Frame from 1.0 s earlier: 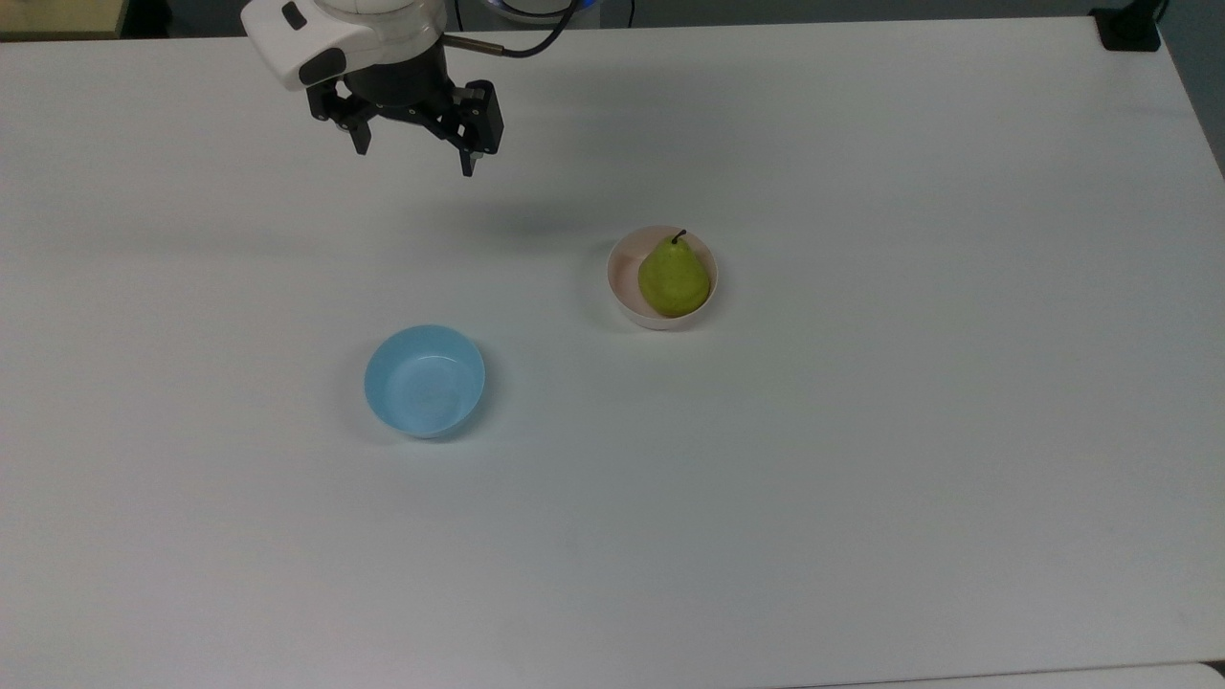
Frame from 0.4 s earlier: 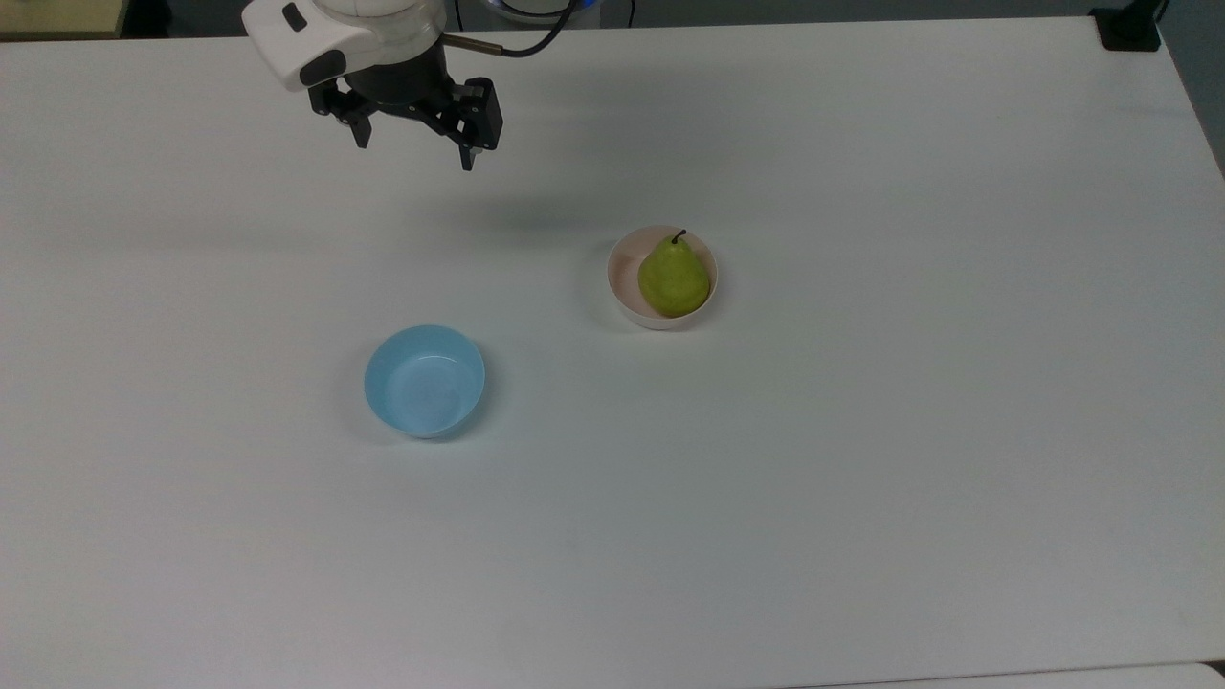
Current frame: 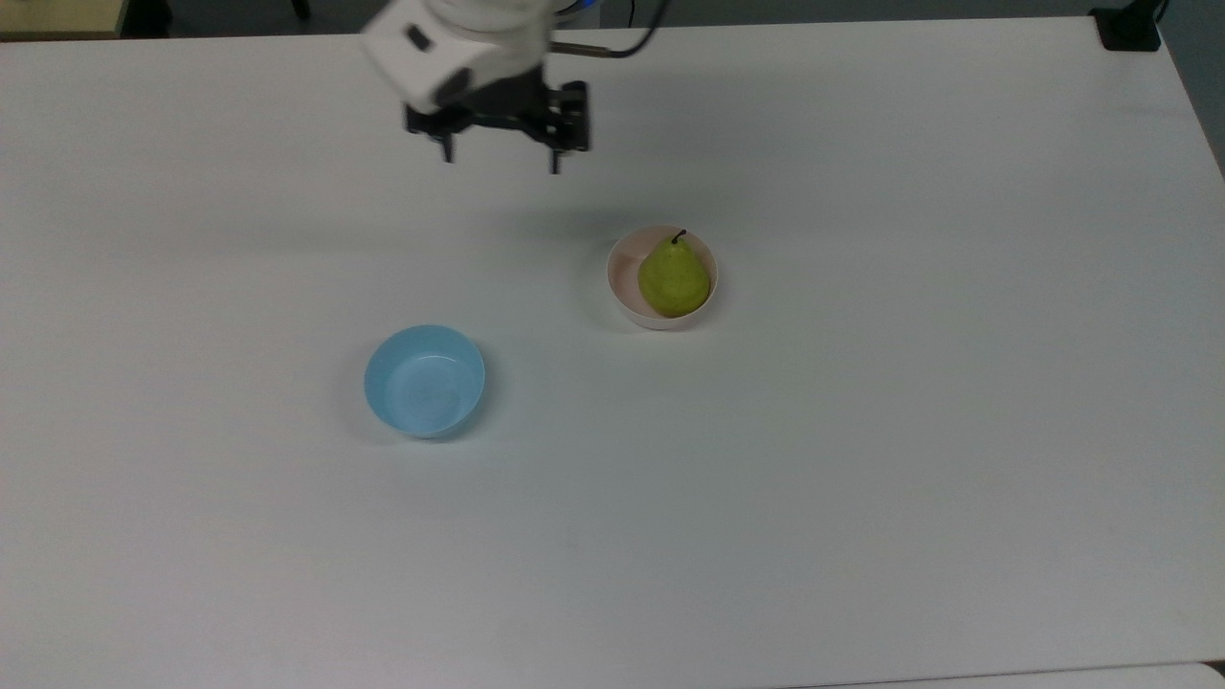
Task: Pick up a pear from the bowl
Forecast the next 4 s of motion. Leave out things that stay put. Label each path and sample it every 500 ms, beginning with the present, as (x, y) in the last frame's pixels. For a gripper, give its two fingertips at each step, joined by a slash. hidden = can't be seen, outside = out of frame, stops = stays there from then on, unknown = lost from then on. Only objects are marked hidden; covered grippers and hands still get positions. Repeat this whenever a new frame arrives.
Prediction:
green pear: (674, 278) (674, 278) (672, 278) (671, 278) (669, 278) (614, 240) (504, 229) (466, 255) (469, 264)
gripper: (451, 155)/(546, 166) (593, 211)/(679, 206) (633, 264)/(710, 255) (640, 283)/(703, 274) (642, 285)/(692, 278) (601, 249)/(657, 241) (460, 227)/(517, 219) (438, 267)/(491, 259) (421, 267)/(504, 257)

